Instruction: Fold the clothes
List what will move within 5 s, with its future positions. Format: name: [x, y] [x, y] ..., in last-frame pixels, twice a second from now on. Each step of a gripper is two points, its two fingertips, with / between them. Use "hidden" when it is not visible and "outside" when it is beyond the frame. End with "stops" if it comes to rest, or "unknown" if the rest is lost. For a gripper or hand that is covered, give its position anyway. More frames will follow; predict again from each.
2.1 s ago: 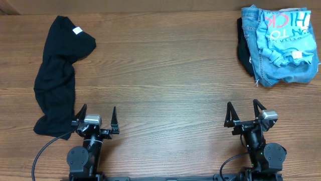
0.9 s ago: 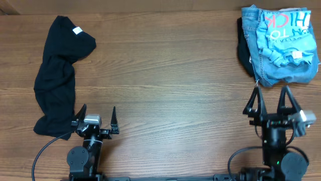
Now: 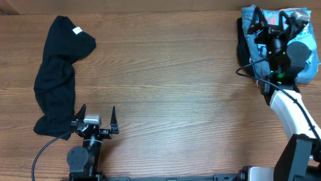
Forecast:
black t-shirt: [59, 74] [59, 74] [59, 74] [59, 74] [59, 74] [59, 74] [81, 73] [128, 73] [161, 78] stops
robot's left gripper: [85, 106]/[112, 106] [70, 99]/[103, 99] [71, 17]/[106, 33] [80, 30]/[105, 35] [80, 51]/[98, 54] [73, 49]/[84, 52] [95, 44]/[95, 44] [199, 75]/[200, 76] [165, 38]/[180, 45] [149, 62]/[159, 67] [152, 69]/[163, 77]
robot's right gripper: [257, 9]/[283, 13] [248, 22]/[270, 25] [245, 23]/[267, 25] [243, 36]/[262, 43] [238, 42]/[257, 50] [238, 42]/[257, 50] [242, 44]/[254, 49] [241, 45]/[254, 50] [216, 42]/[229, 43] [204, 55]/[218, 54] [205, 54]/[221, 54]

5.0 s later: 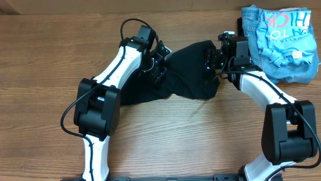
black t-shirt: [161, 78] [161, 77] [158, 72] [156, 68] [156, 68] [156, 68] [156, 68] [157, 69] [162, 61] [165, 58] [167, 56]
robot's left gripper: [152, 69]/[163, 77] [163, 76]/[164, 77] [177, 41]/[177, 41] [174, 36]/[175, 37] [175, 34]/[175, 34] [175, 35]/[176, 35] [176, 37]/[177, 37] [137, 44]/[153, 55] [132, 61]/[149, 72] [133, 58]/[148, 64] [126, 91]/[140, 94]
robot's right gripper: [205, 54]/[221, 54] [208, 54]/[224, 53] [213, 48]/[229, 47] [206, 53]/[216, 44] [194, 55]/[204, 38] [183, 54]/[187, 45] [183, 51]/[184, 48] [182, 45]/[182, 45] [192, 23]/[192, 23] [195, 19]/[195, 19] [196, 19]/[196, 19]

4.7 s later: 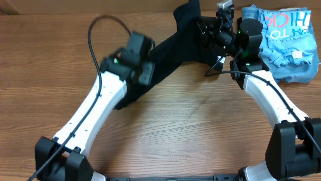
black t-shirt: [166, 57] [167, 55] [168, 54] [168, 54] [164, 54] [158, 35] [154, 23] [164, 36] [171, 20] [163, 12] [170, 13]
robot's left gripper: [129, 62]/[145, 66] [121, 98]/[134, 100] [118, 94]/[130, 97] [112, 95]/[116, 96] [116, 89]/[116, 89] outside outside outside outside outside outside
robot's right gripper: [196, 20]/[196, 20] [196, 19]/[196, 19] [196, 19]/[196, 19] [196, 19]/[196, 19] [196, 18]/[196, 18] outside outside outside outside outside outside

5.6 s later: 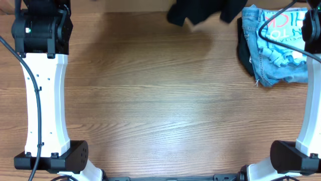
black t-shirt: [193, 3] [174, 16] [163, 19] [165, 27] [160, 43] [160, 52] [161, 61] [161, 61] [159, 61] [148, 62] [142, 62]
robot's left gripper: outside outside outside [92, 59]/[92, 59] [97, 75]/[97, 75] [109, 86]/[109, 86] [99, 69]/[118, 66] [109, 55]/[109, 55] [102, 66]/[102, 66] [77, 65]/[78, 65] [107, 38]/[111, 38]
robot's right gripper: outside outside outside [231, 49]/[231, 49] [233, 69]/[233, 69] [236, 72]/[236, 72] [235, 44]/[250, 45] [234, 33]/[234, 33] [234, 43]/[234, 43] [217, 46]/[217, 46] [197, 80]/[197, 80]

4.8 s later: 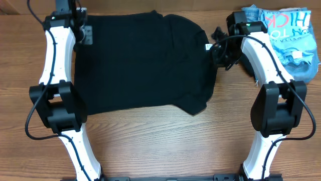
robot's left gripper: [80, 41]/[86, 41] [119, 52]/[122, 52] [118, 53]/[121, 53] [117, 53]/[121, 53] [117, 53]/[122, 53] [116, 53]/[123, 53] [115, 53]/[124, 53] [115, 52]/[124, 52] [113, 52]/[123, 52] [112, 52]/[121, 51] [111, 52]/[121, 52]
robot's right gripper: [211, 66]/[211, 66] [192, 91]/[192, 91] [184, 115]/[184, 115] [180, 92]/[188, 87] [186, 104]/[186, 104] [178, 109]/[181, 106] [183, 104]/[192, 96] [184, 109]/[192, 99] [185, 109]/[185, 109] [163, 125]/[173, 112] [199, 92]/[199, 92]

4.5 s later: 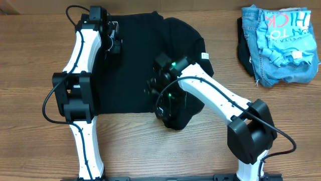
black t-shirt: [138, 67] [139, 67] [142, 69] [146, 71] [146, 71] [146, 73] [146, 73] [145, 76] [145, 79] [149, 81] [151, 83]
robot's left gripper: [111, 52]/[121, 51] [111, 52]/[121, 52] [111, 52]/[121, 51] [114, 45]/[116, 44] [115, 63]/[115, 63] [107, 81]/[107, 81] [114, 39]/[114, 39] [112, 52]/[112, 52] [102, 68]/[102, 68] [104, 39]/[107, 38] [105, 41]/[107, 40]
robot's right gripper: [161, 120]/[172, 107] [200, 94]/[200, 94] [207, 106]/[207, 106] [216, 54]/[221, 54] [196, 34]/[200, 33] [197, 37]/[199, 36] [197, 34]/[199, 34] [197, 38]/[199, 38] [202, 41]/[203, 40] [207, 54]/[207, 54] [219, 54]/[222, 54]

